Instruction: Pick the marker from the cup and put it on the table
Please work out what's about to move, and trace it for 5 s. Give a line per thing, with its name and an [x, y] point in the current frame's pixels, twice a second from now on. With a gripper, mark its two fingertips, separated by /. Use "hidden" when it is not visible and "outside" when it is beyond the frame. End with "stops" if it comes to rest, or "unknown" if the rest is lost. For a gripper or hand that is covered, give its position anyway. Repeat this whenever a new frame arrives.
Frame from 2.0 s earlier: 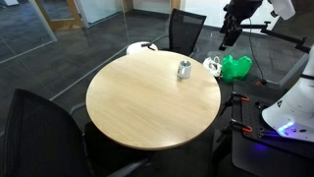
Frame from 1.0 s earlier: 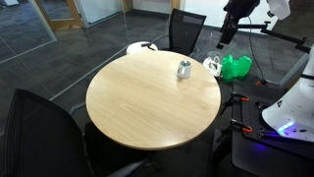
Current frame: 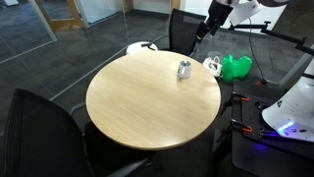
gripper: [211, 34]/[198, 42] [206, 35]/[193, 40] [204, 39]/[190, 42] [202, 44]/[188, 46] [201, 45]/[187, 46] [201, 48]/[187, 49] [199, 53]/[185, 53] [196, 56]/[186, 56] [191, 59]/[184, 59] stops

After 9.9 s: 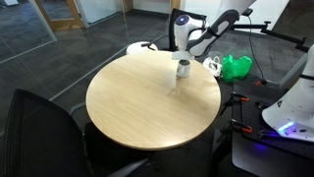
green and white marker: hidden [182, 64] [177, 60] [172, 56] [169, 57] [165, 58] [163, 63] [163, 70] [163, 76] [165, 79] [167, 79]
gripper: [184, 60]/[182, 60] [185, 53]/[182, 53] [182, 48]/[179, 47] [175, 50]/[172, 49] [175, 50]/[172, 50] [168, 52]/[165, 51] [163, 53]/[160, 53] [163, 62]/[160, 63] [164, 70]/[161, 70] [166, 70]/[159, 72] [166, 64]/[154, 67]

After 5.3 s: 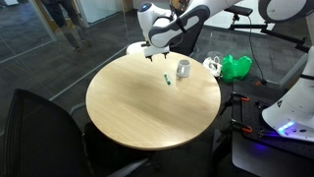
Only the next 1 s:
gripper: [164, 58]/[152, 61] [165, 52]/[152, 54] [166, 49]/[153, 51]

